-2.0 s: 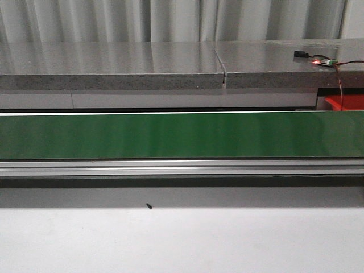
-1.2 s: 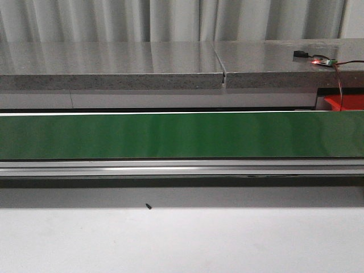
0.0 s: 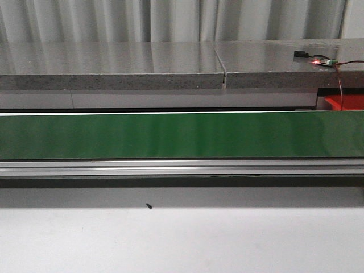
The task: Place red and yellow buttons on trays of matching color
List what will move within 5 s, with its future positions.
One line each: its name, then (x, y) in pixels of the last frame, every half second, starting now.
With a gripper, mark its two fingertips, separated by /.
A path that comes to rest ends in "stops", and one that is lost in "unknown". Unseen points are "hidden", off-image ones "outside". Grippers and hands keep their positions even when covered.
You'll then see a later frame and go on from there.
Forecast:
yellow push button: hidden hidden hidden hidden hidden hidden (2, 123) (8, 118) (20, 117) (34, 116) (48, 116)

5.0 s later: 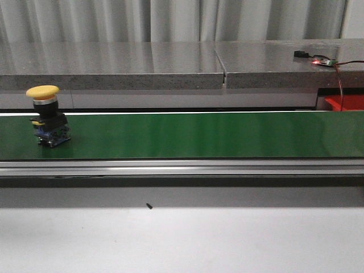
yellow push button: (48, 116) (65, 116) (80, 116) (94, 115) (109, 115) (124, 115) (139, 115) (155, 115) (167, 113) (192, 98) (229, 73)
red push button: hidden hidden hidden hidden hidden (9, 112) (17, 112) (31, 112) (46, 111) (61, 111) (78, 111)
robot's right gripper: outside outside outside outside outside (315, 25)/(357, 26) (213, 55)/(247, 50) (157, 104)/(189, 96) (150, 98)/(170, 94) (172, 78)/(192, 75) (270, 56)/(292, 55)

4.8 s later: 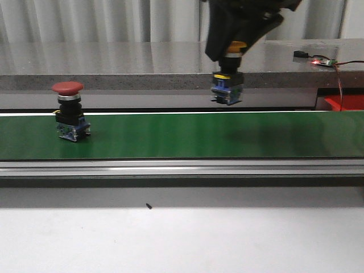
red push button: (71, 111) (88, 111) (103, 111) (116, 110) (130, 110) (144, 110) (159, 110) (175, 110) (192, 110) (208, 110) (226, 88)
robot's right gripper: (218, 54)/(238, 53) (354, 61)/outside outside outside outside outside outside (287, 62)/(316, 63) (212, 81)/(239, 78) (193, 93)/(221, 88) (200, 95)/(217, 91)

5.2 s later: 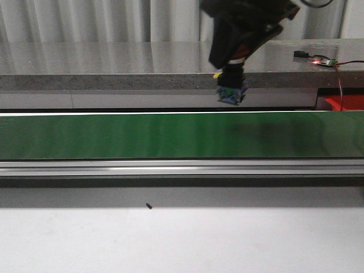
red push button: (233, 74) (358, 47) hidden hidden hidden hidden hidden hidden hidden hidden hidden
robot's right gripper: (218, 64)/(235, 61) (351, 30)/outside outside outside outside outside outside outside outside outside outside

